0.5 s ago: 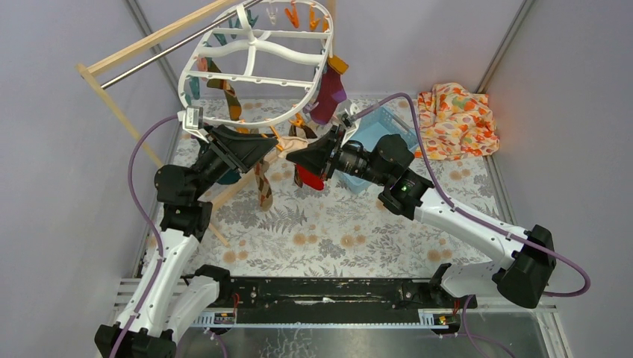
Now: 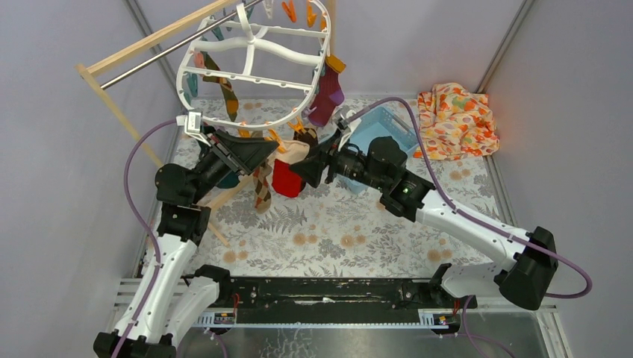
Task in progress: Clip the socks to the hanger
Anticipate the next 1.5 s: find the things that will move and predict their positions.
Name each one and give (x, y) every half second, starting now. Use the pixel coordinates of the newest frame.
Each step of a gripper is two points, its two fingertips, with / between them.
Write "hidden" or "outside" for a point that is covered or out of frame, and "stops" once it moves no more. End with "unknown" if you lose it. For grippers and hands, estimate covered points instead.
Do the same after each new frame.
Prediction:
left gripper: (276, 141)/(278, 145) (275, 154)/(258, 179) (272, 174)/(258, 190) (270, 176)/(257, 193)
right gripper: (291, 166)/(315, 187) (319, 180)/(335, 201) (349, 183)/(357, 201) (354, 191)/(363, 210)

